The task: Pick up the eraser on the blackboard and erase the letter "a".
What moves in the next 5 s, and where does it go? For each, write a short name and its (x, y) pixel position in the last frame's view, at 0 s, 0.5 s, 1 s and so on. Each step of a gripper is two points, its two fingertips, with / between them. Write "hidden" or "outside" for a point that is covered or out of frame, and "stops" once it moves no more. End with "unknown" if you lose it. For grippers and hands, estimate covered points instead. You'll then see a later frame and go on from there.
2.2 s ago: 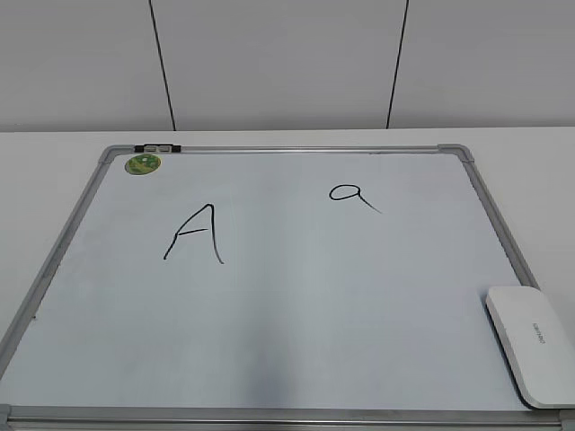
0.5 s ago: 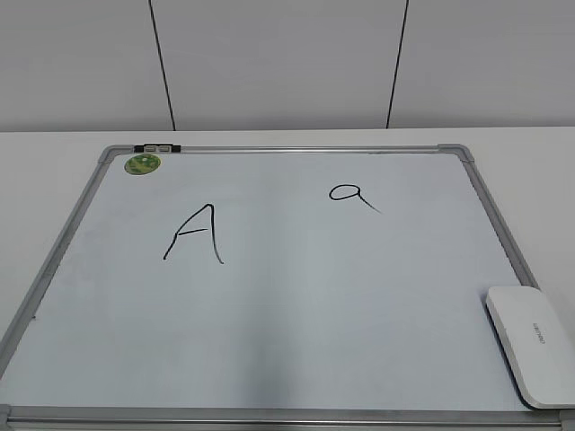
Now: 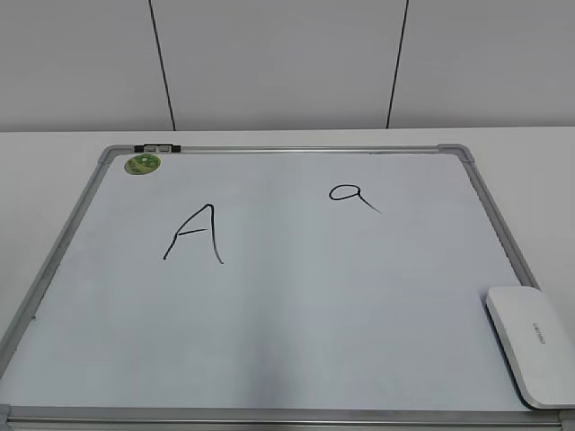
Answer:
left gripper: outside outside (10, 267)/(0, 263) (38, 257)/(8, 254) (57, 248)/(14, 246) (51, 242)/(21, 243) (61, 249)/(33, 251) (58, 251)/(33, 255) (61, 254)/(45, 257) stops

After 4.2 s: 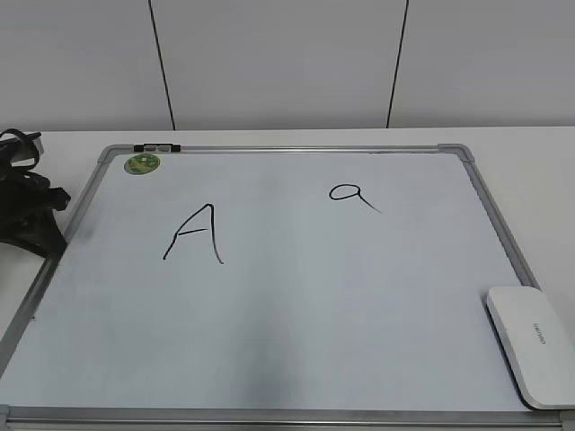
white eraser: (535, 347) (535, 347) (535, 347) (535, 347) (535, 347) (535, 347) (535, 347) (535, 347) (535, 347) (544, 305) (508, 224)
right gripper: outside outside outside outside outside (531, 348)/(573, 346) (509, 346)/(573, 342) (498, 352)/(573, 346) (502, 353)/(573, 347) (513, 310)/(573, 304) (477, 225)/(541, 217)

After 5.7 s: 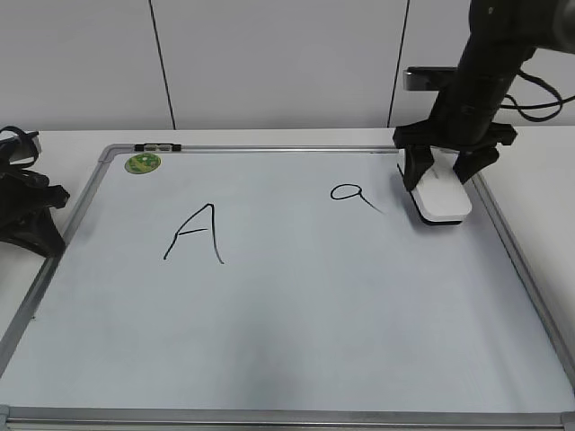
white eraser: (435, 187) (399, 190) (392, 192) (373, 195) (355, 198) (366, 193) (413, 179) (466, 176) (500, 208) (498, 226) (491, 234)
right gripper: (409, 189)/(462, 182) (377, 192)/(425, 184) (370, 196)/(417, 183) (352, 199)/(398, 185) (333, 203)/(380, 187) (342, 198)/(391, 182) (387, 183)/(439, 168) (438, 180)/(494, 167) (471, 210)/(530, 203) (469, 228)/(529, 224) (463, 236)/(523, 232)

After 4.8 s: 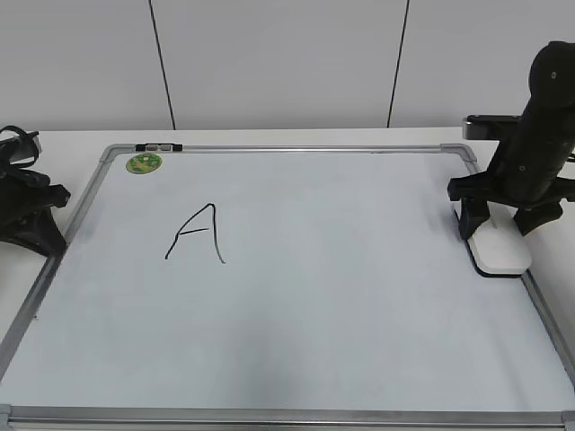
left gripper: (60, 255)/(49, 257) (60, 255)/(49, 257) (62, 254)/(46, 257) (53, 201)/(23, 207) (48, 173)/(11, 181) outside outside outside outside outside outside
right gripper: (464, 238)/(523, 233) (461, 234)/(522, 231) (466, 201)/(524, 200) (475, 173)/(534, 172) (494, 118)/(556, 116) (512, 72)/(573, 68) outside outside outside outside outside

